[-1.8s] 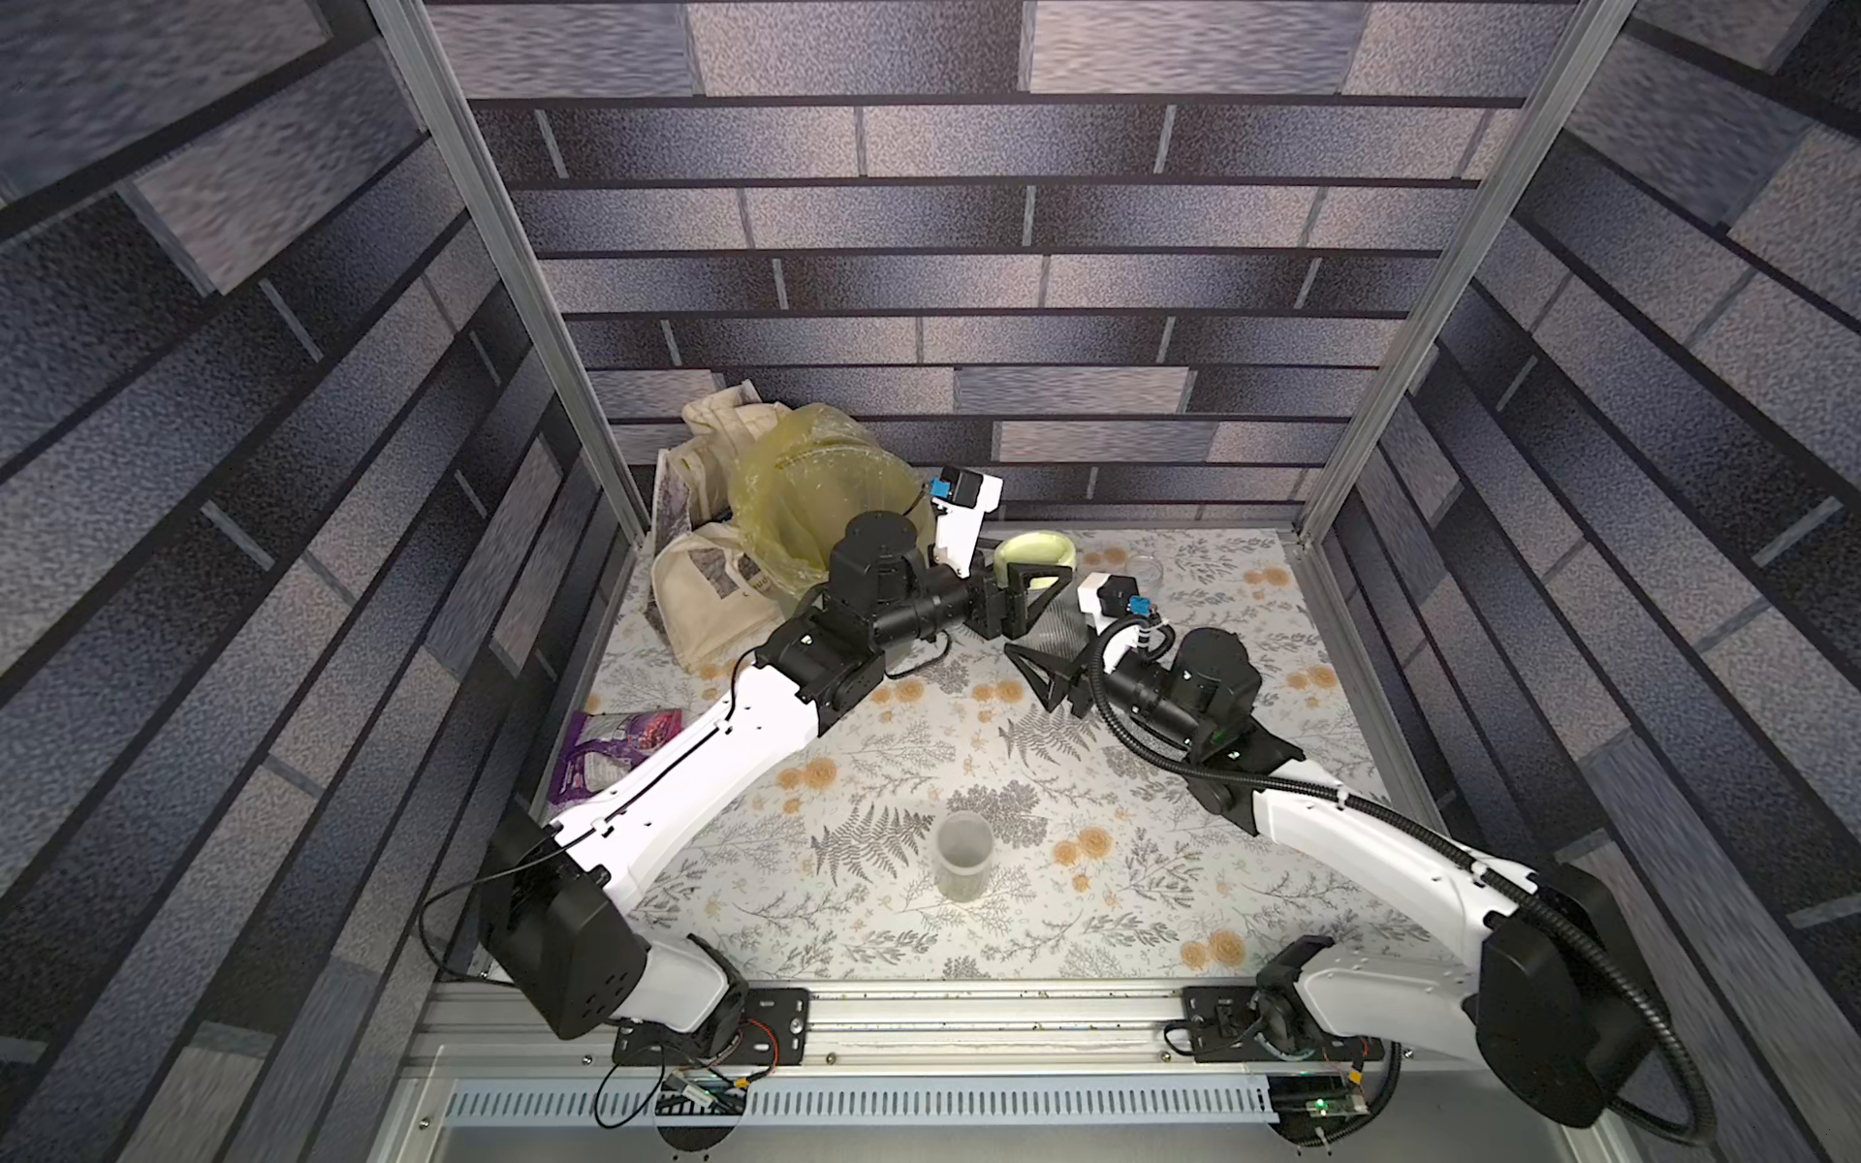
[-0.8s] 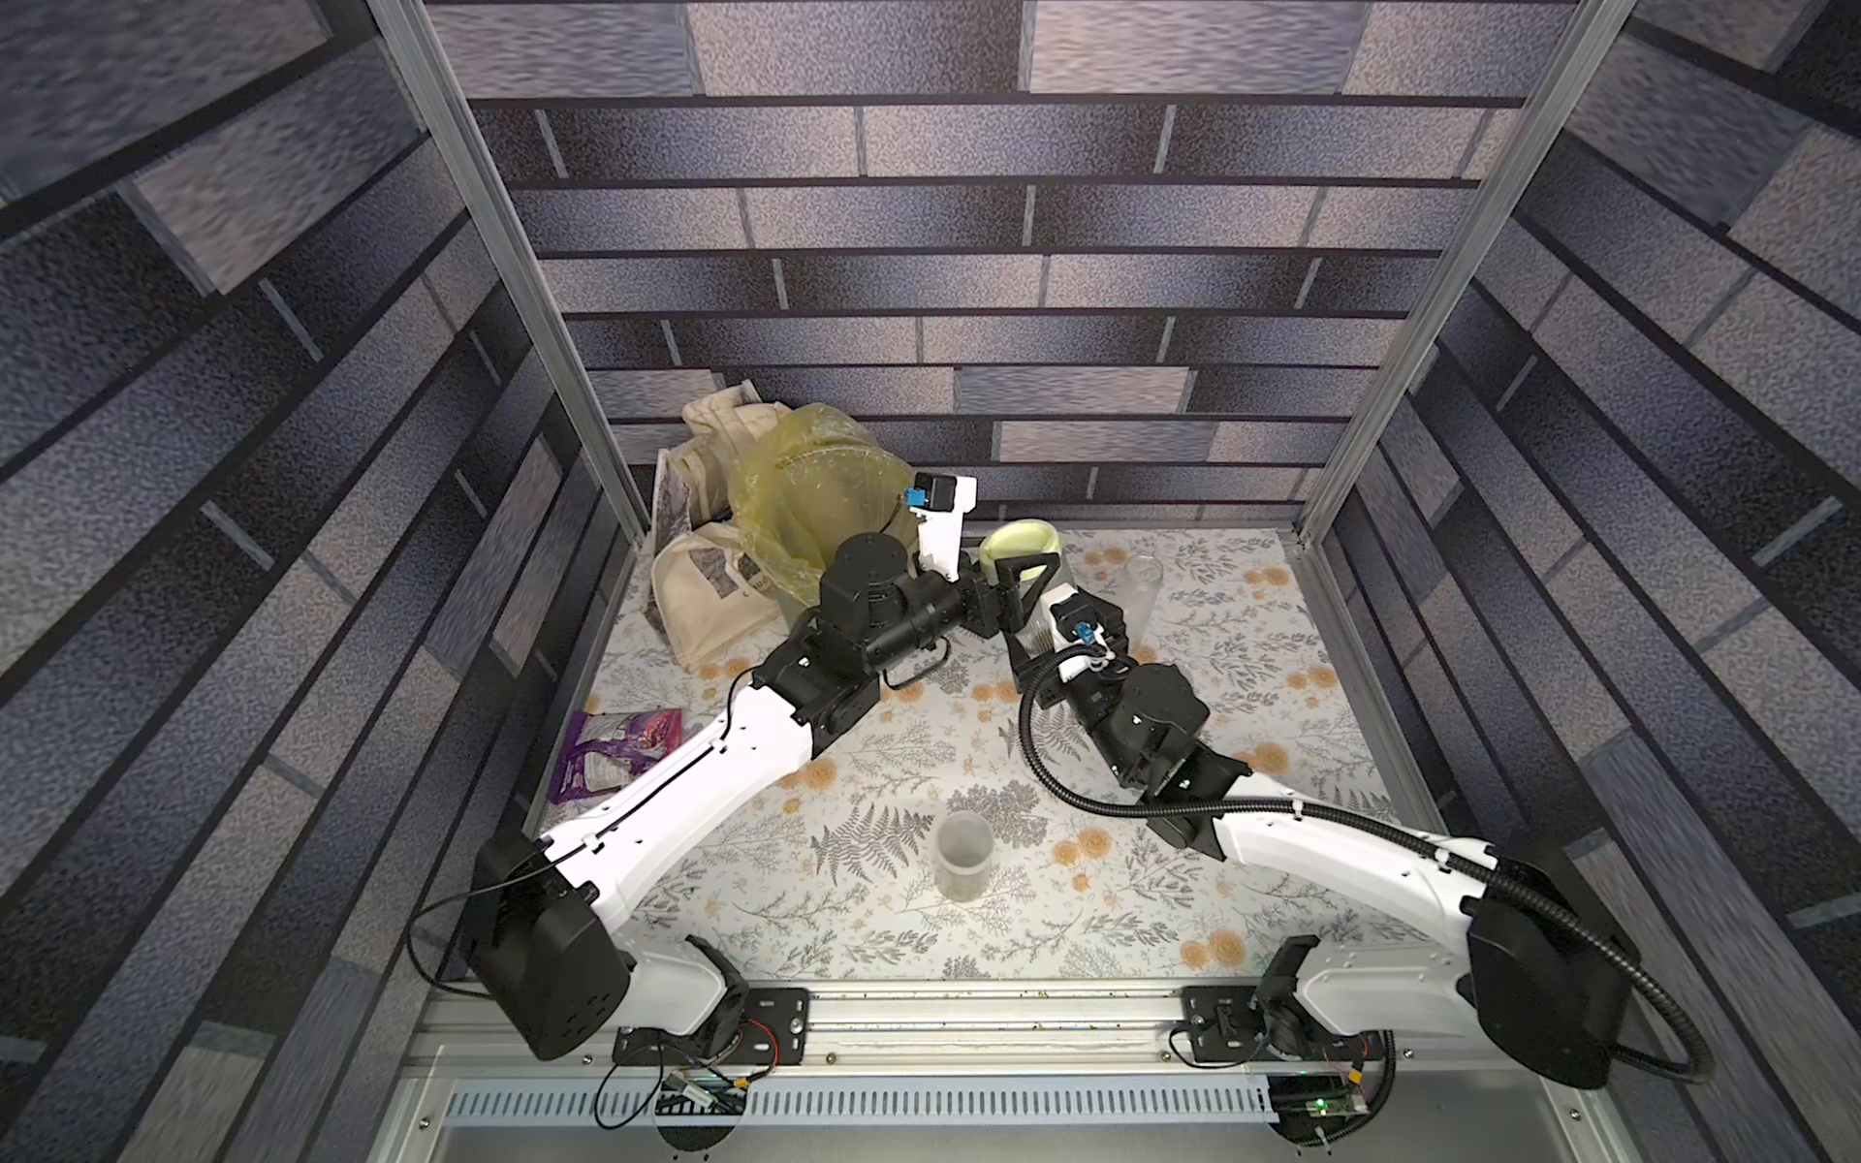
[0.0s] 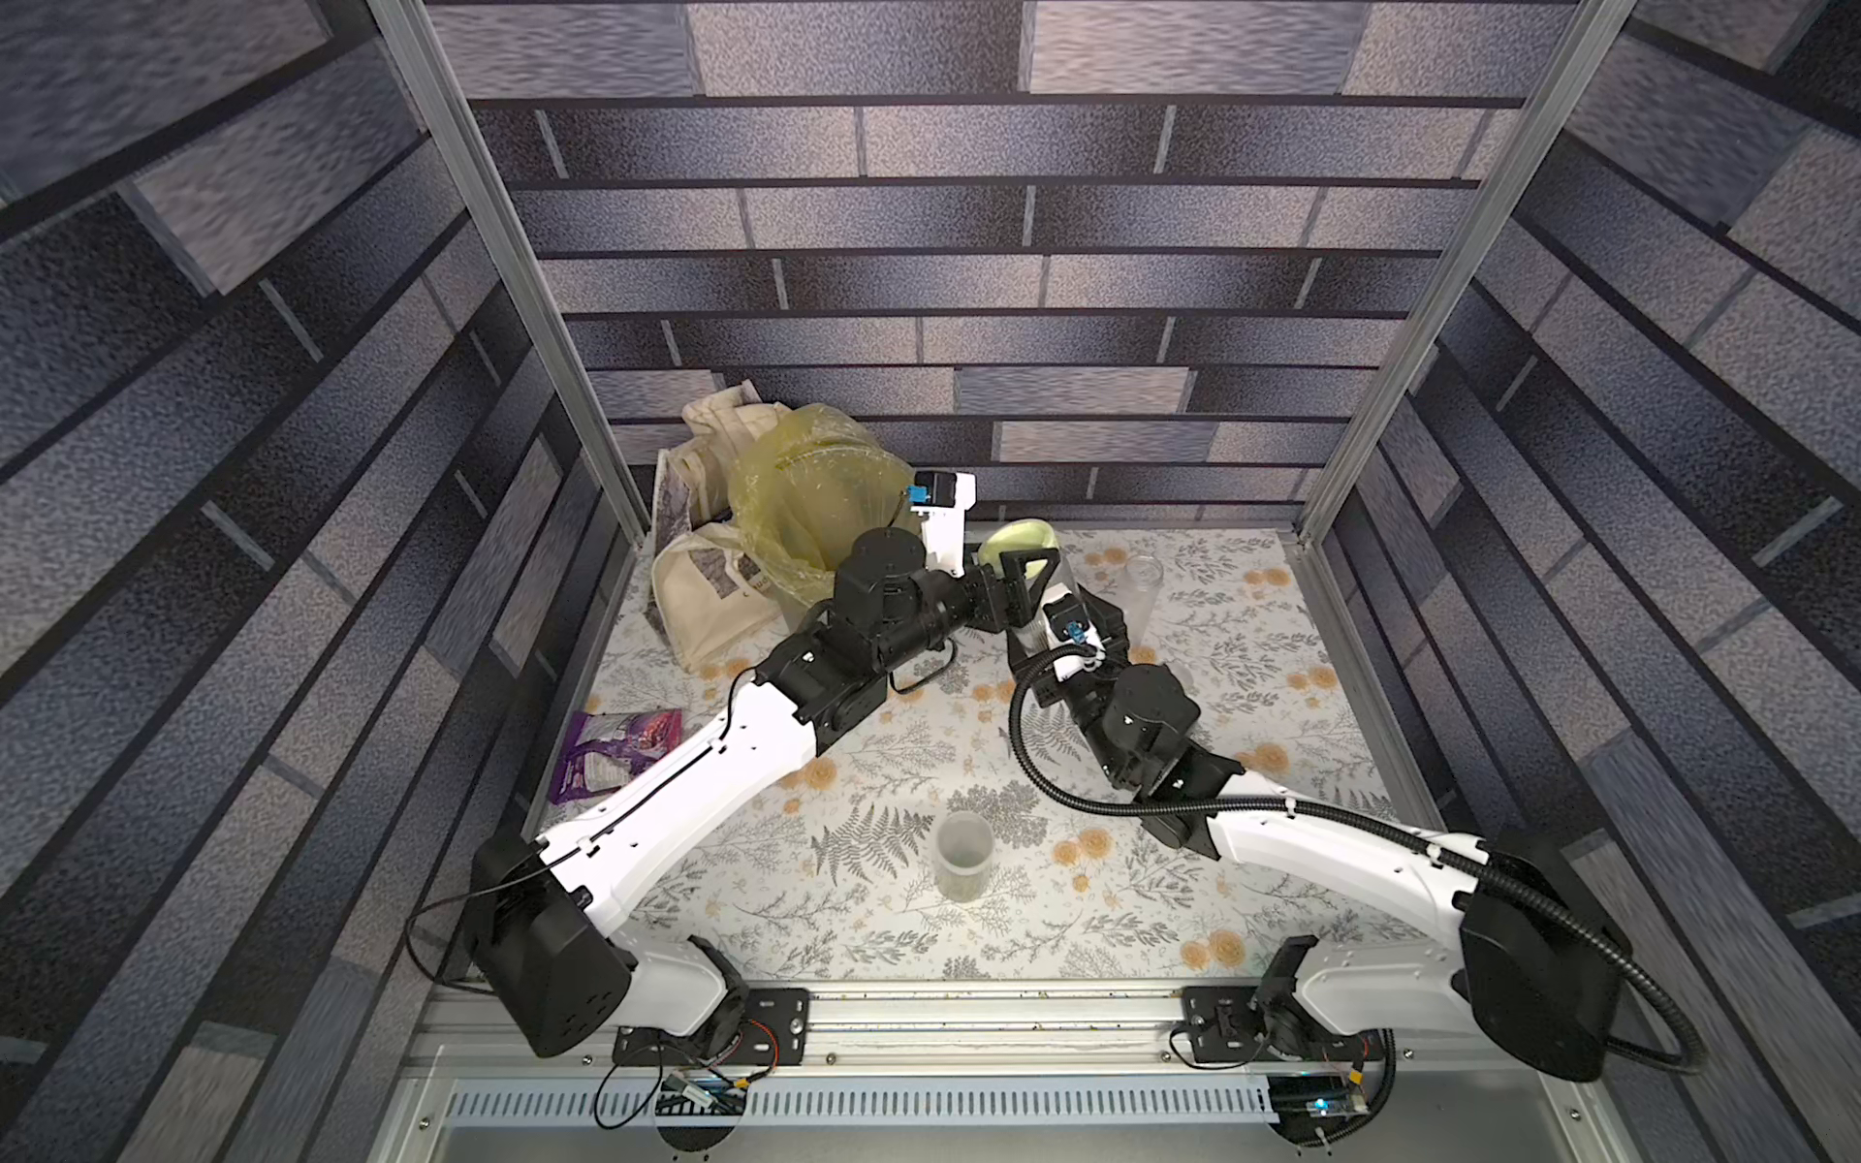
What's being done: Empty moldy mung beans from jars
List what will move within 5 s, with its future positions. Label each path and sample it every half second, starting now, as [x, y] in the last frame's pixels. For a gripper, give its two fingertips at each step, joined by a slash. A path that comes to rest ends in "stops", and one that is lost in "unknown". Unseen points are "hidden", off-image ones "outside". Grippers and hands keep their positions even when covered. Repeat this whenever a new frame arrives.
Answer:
light green jar lid: [1015, 544] [1009, 535] [968, 529] [976, 582] [1005, 621] [1021, 633] [1010, 669] [1003, 686] stops
large clear jar: [1041, 593] [1044, 584] [1079, 567] [1115, 591] [1122, 617] [1136, 629] [1144, 631] [1131, 634] [1116, 637] stops
robot's left gripper: [996, 549]/[1052, 555] [987, 544]/[1045, 540] [944, 542]/[1001, 531] [948, 591]/[1002, 610] [994, 608]/[1037, 639] [1010, 615]/[1050, 647] [999, 618]/[1045, 649] [977, 601]/[1035, 628] [1020, 575]/[1076, 617] [1066, 595]/[1121, 633] [1090, 584]/[1146, 616]
robot's right gripper: [1009, 614]/[1074, 584] [1016, 603]/[1082, 576] [1047, 584]/[1118, 567] [1081, 610]/[1151, 587] [1085, 656]/[1149, 626] [1102, 661]/[1166, 636] [1106, 661]/[1171, 637] [1099, 666]/[1161, 640] [1077, 672]/[1133, 640] [1071, 668]/[1125, 635] [1061, 674]/[1112, 637]

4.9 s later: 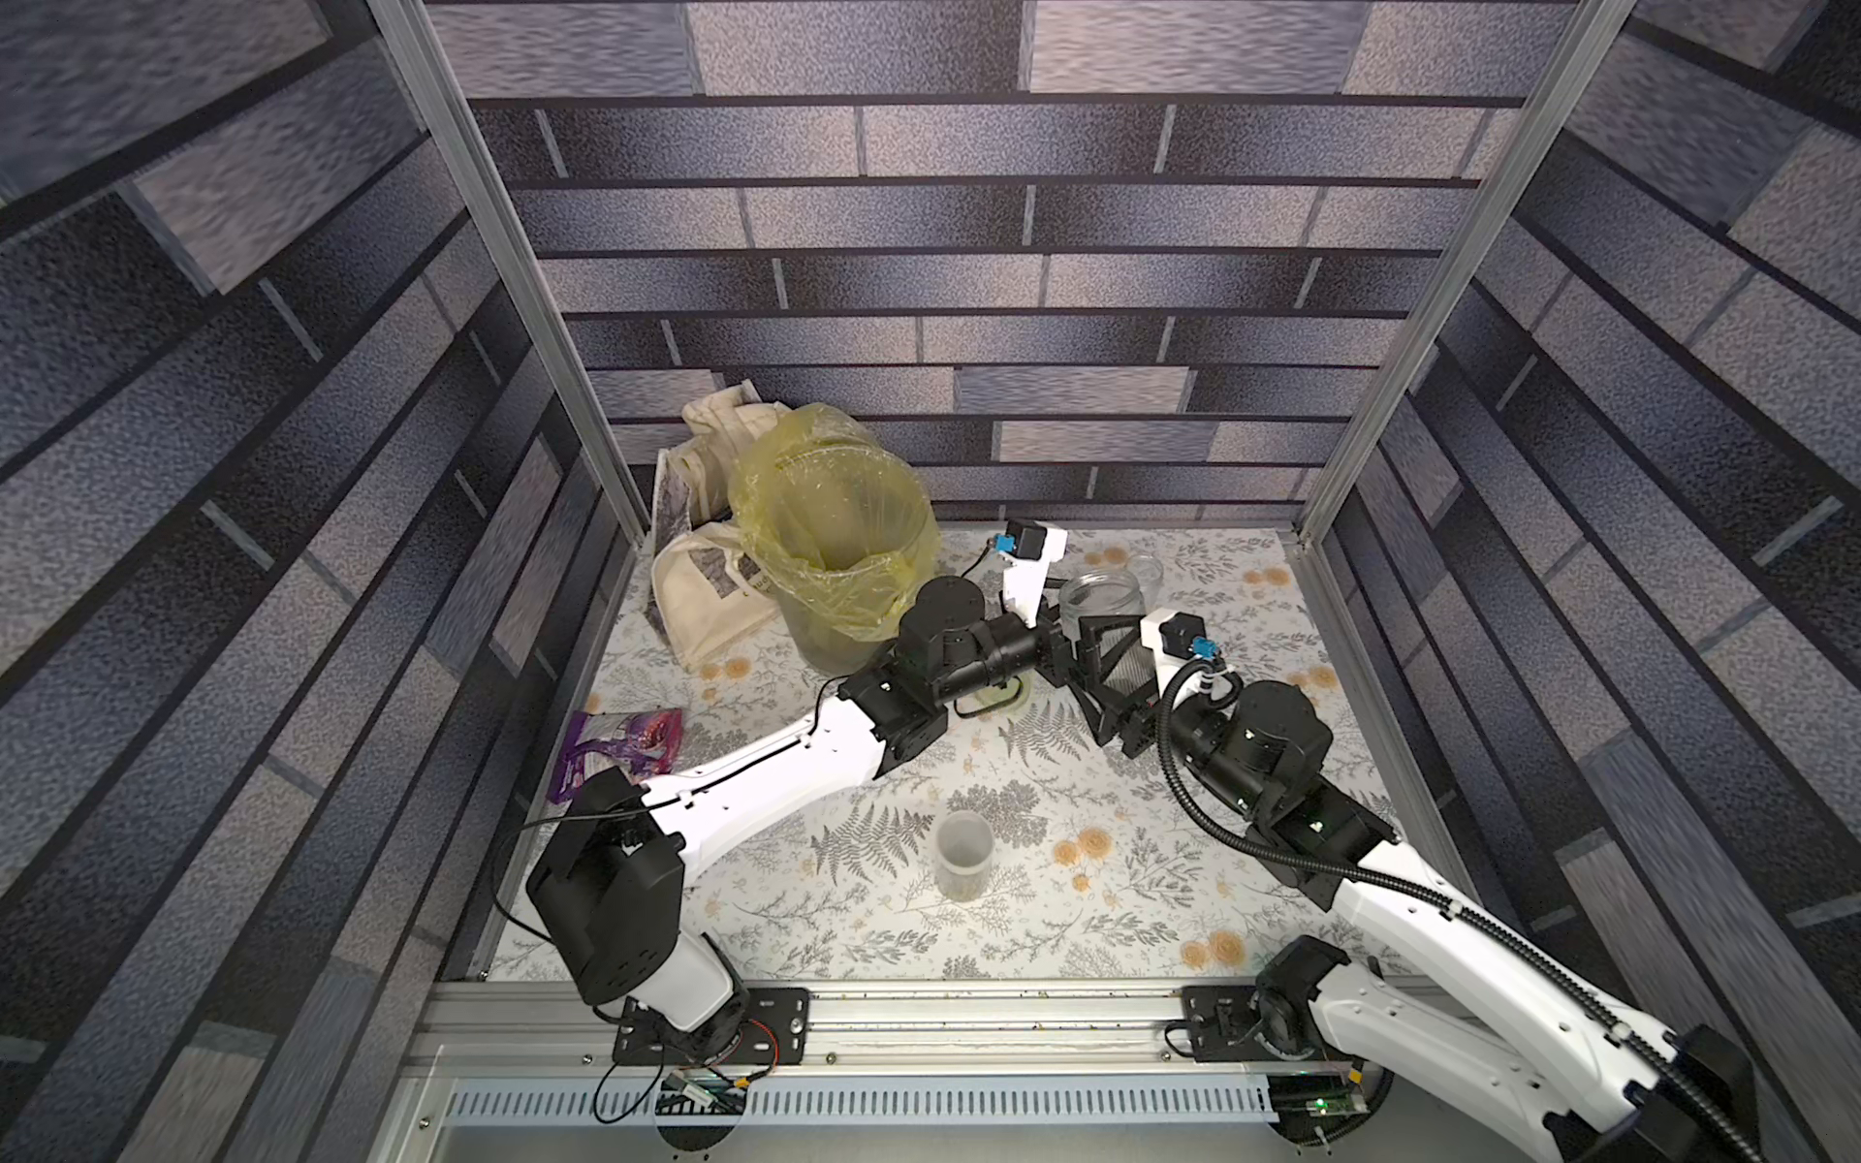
large clear jar: [1108, 634] [1098, 627] [1073, 612] [1044, 595] [1018, 570] [1009, 551] [1024, 552] [1035, 561] [1029, 558] [1024, 555] [980, 537]
robot's left gripper: [1087, 587]/[1142, 620] [1098, 591]/[1143, 613] [1087, 584]/[1130, 601] [1039, 565]/[1083, 570] [1002, 527]/[1047, 527] [998, 511]/[1039, 505] [1011, 515]/[1049, 507] [1024, 529]/[1062, 519] [1024, 527]/[1061, 517] [990, 532]/[1045, 521] [858, 541]/[930, 535]
robot's right gripper: [1064, 673]/[1115, 637] [1056, 668]/[1106, 632] [1050, 659]/[1101, 625] [1041, 642]/[1104, 597] [1026, 620]/[1088, 572] [1012, 604]/[1071, 555] [1003, 594]/[1058, 545] [1002, 587]/[1050, 544] [1001, 585]/[1046, 544] [995, 579]/[1040, 540] [977, 558]/[1023, 524]

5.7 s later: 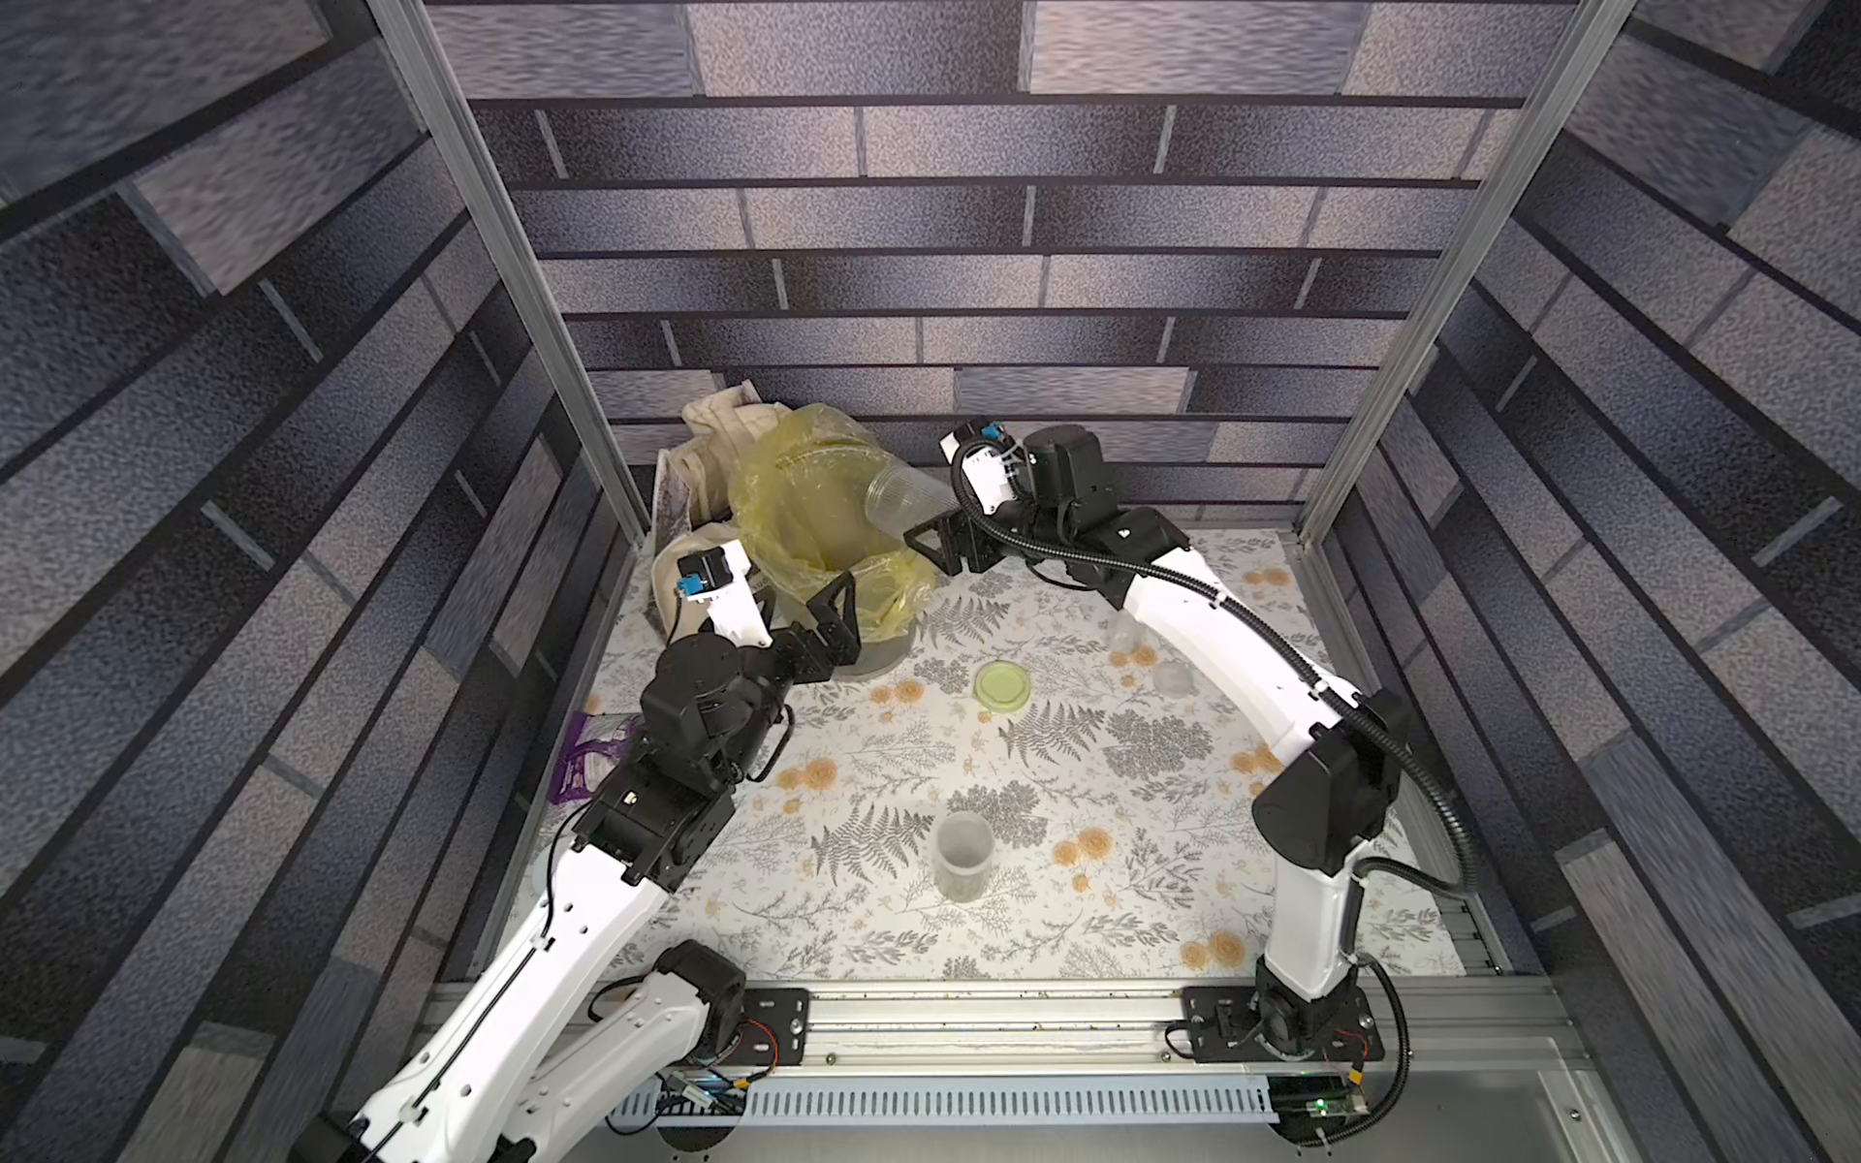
light green jar lid: [1003, 686] [1003, 686] [1003, 686] [1003, 686] [1003, 686] [1003, 686] [1003, 686] [1003, 686] [1003, 686] [1015, 692] [1045, 707]
large clear jar: [919, 512] [916, 520] [951, 509] [1003, 561] [1023, 590] [1036, 611] [1038, 618] [1041, 619] [1042, 620] [1050, 623] [1063, 626]
bin with yellow liner: [834, 538] [834, 538] [834, 538] [840, 538] [842, 538] [843, 538] [843, 538] [843, 538] [861, 543] [911, 555] [971, 573]
robot's left gripper: [774, 592]/[850, 579] [767, 597]/[842, 582] [788, 582]/[861, 568] [787, 556]/[847, 542] [777, 569]/[831, 554] [757, 583]/[809, 569] [757, 572]/[809, 559] [761, 562]/[808, 551] [773, 562]/[801, 557] [819, 559]/[840, 558] [886, 569]/[908, 570]
robot's right gripper: [908, 535]/[950, 511] [904, 547]/[943, 521] [937, 546]/[974, 507] [982, 603]/[1018, 554] [1007, 633]/[1047, 585] [1010, 647]/[1051, 599] [1014, 657]/[1053, 605] [1019, 657]/[1059, 603] [1018, 660]/[1058, 607] [1026, 659]/[1067, 607] [1037, 661]/[1080, 607]

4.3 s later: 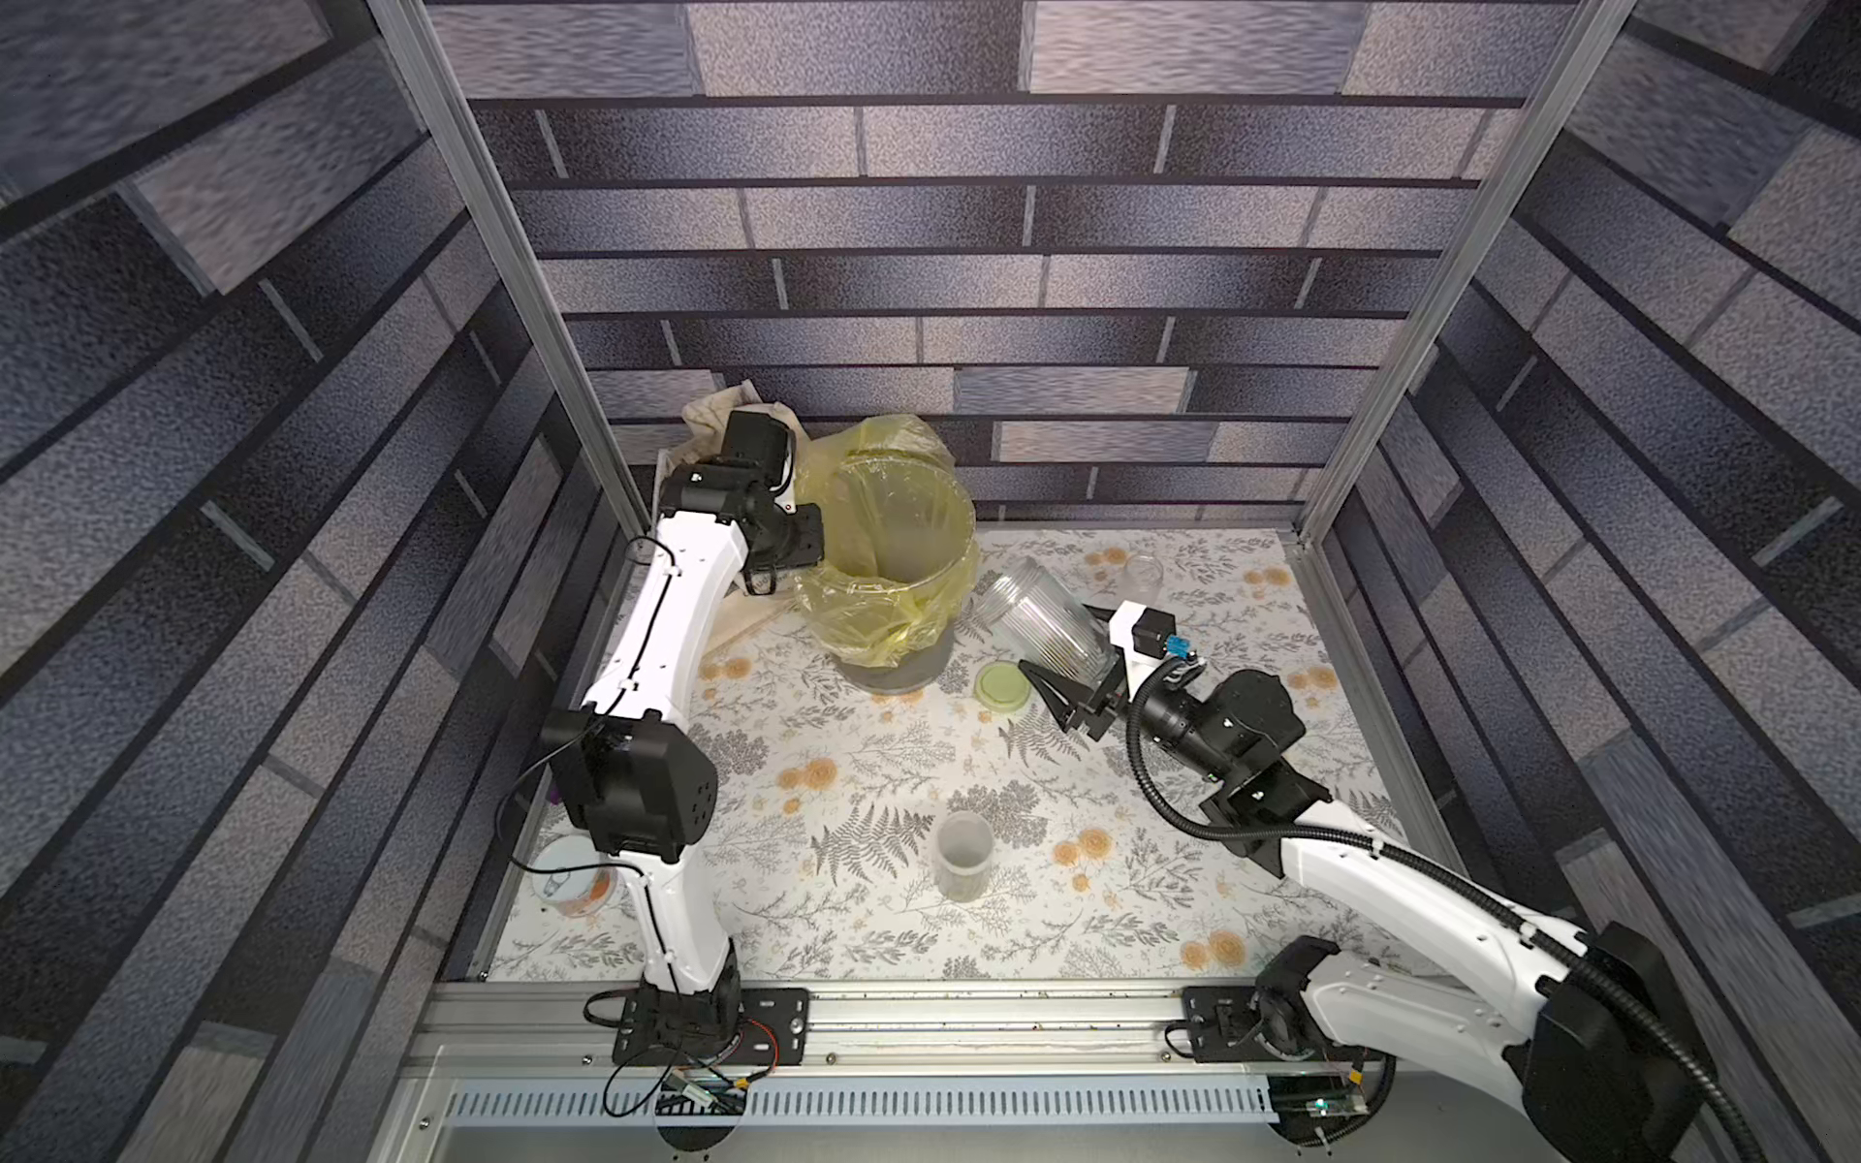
light green jar lid: [1003, 686] [1032, 701] [1066, 718] stops
large clear jar: [1044, 622] [1058, 625] [1068, 627] [1061, 623] [1052, 597] [1037, 572] [1024, 552] [1021, 550] [1023, 566] [1032, 573] [1023, 582]
bin with yellow liner: [884, 550] [952, 564] [986, 590] stops
robot's left gripper: [794, 557]/[816, 554] [862, 560]/[884, 561] [903, 588]/[925, 590] [877, 591]/[948, 599] [844, 564]/[921, 580] [831, 563]/[909, 577] [807, 586]/[884, 593] stops
robot's right gripper: [1022, 660]/[1063, 608] [1033, 660]/[1075, 607] [1040, 659]/[1084, 606] [1031, 659]/[1073, 608] [1032, 628]/[1079, 584] [1028, 590]/[1080, 551] [1017, 582]/[1070, 548] [1017, 573]/[1069, 536] [1035, 590]/[1083, 544] [1041, 588]/[1091, 546] [1021, 587]/[1072, 548]

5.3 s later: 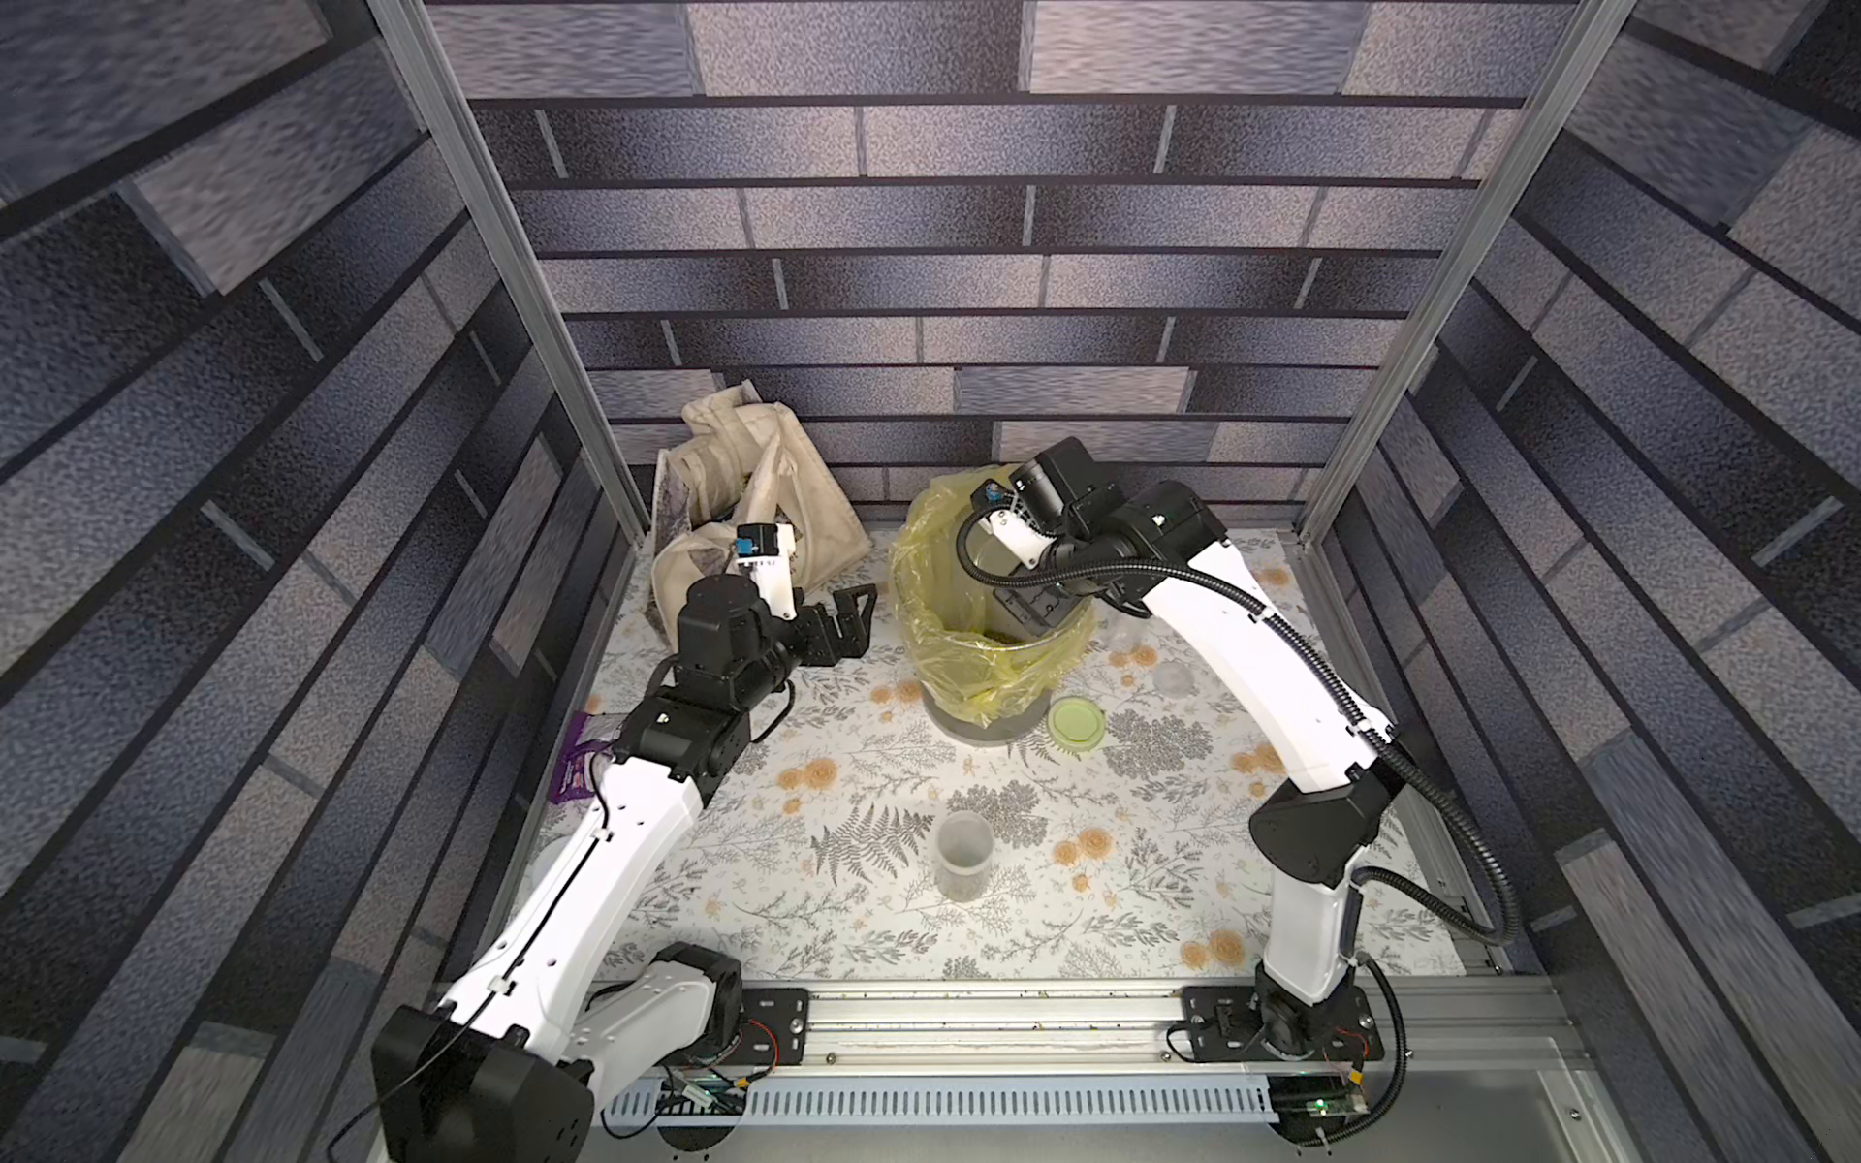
robot's left gripper: [804, 594]/[873, 591] [804, 592]/[873, 588] [805, 590]/[873, 586] [809, 592]/[875, 586] [811, 591]/[877, 586] [817, 583]/[879, 574] [878, 561]/[924, 546] [947, 564]/[989, 547] [986, 555]/[1026, 539] [1006, 542]/[1037, 531] [1015, 539]/[1043, 527]
robot's right gripper: [1016, 602]/[1062, 554] [1018, 597]/[1064, 546] [1038, 574]/[1090, 532] [1050, 562]/[1106, 529] [1030, 606]/[1072, 553] [1043, 613]/[1093, 563] [1012, 623]/[1064, 578] [1008, 593]/[1065, 549] [998, 605]/[1051, 558] stops

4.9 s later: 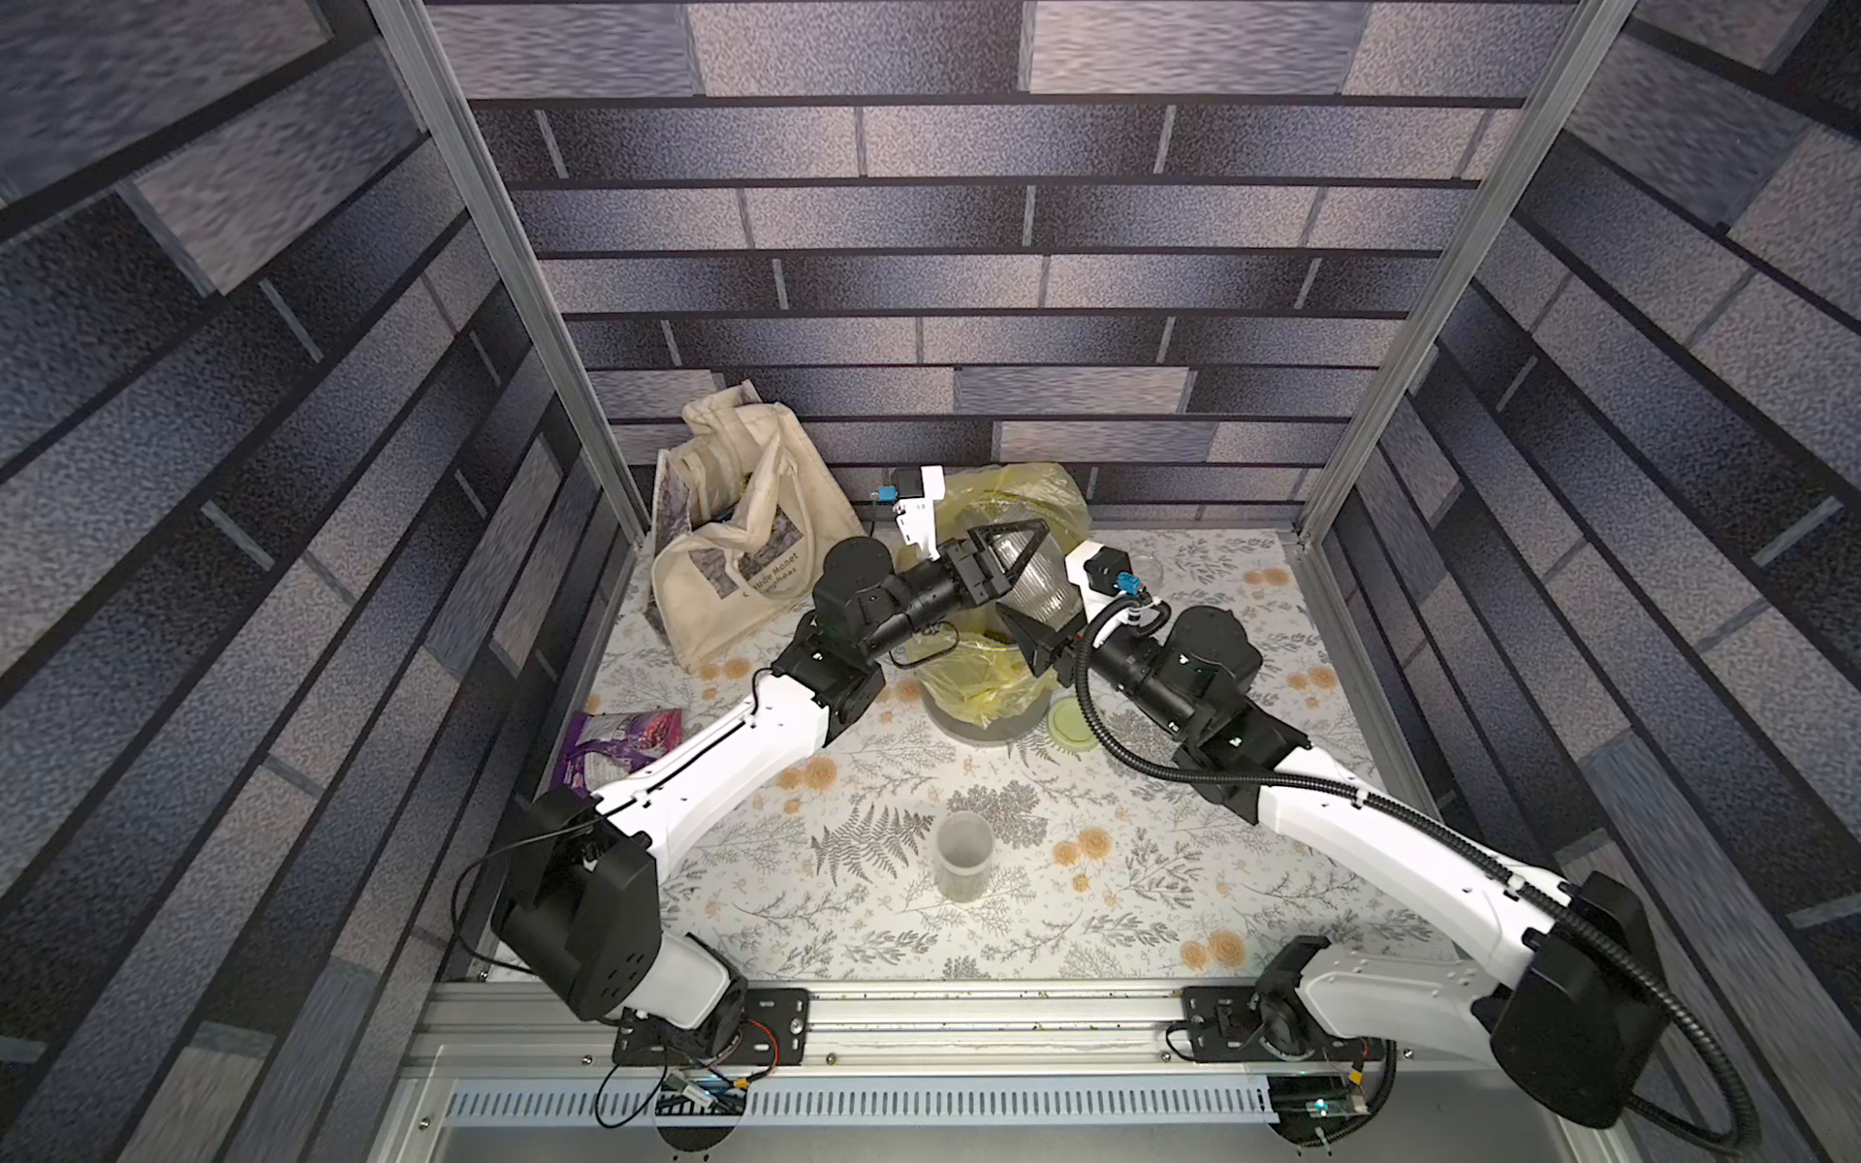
large clear jar: [1029, 570] [1023, 564] [1017, 560] [1010, 558] [1003, 555] [999, 555] [997, 555] [1002, 537] [1009, 547] stops
robot's left gripper: [1016, 540]/[1045, 528] [1002, 532]/[1026, 516] [960, 500]/[971, 475] [963, 495]/[963, 465] [984, 517]/[986, 483] [985, 523]/[988, 488] [978, 540]/[982, 495] [908, 553]/[935, 521] [875, 569]/[910, 539] [864, 582]/[898, 551] [863, 577]/[896, 546]
robot's right gripper: [995, 606]/[1045, 562] [985, 608]/[1046, 547] [973, 590]/[1036, 527] [967, 584]/[1029, 521] [960, 580]/[1022, 518] [961, 571]/[1011, 520] [964, 577]/[1015, 530] [989, 554]/[1046, 513] [996, 591]/[1050, 557] [990, 577]/[1043, 545] [1007, 566]/[1062, 531]

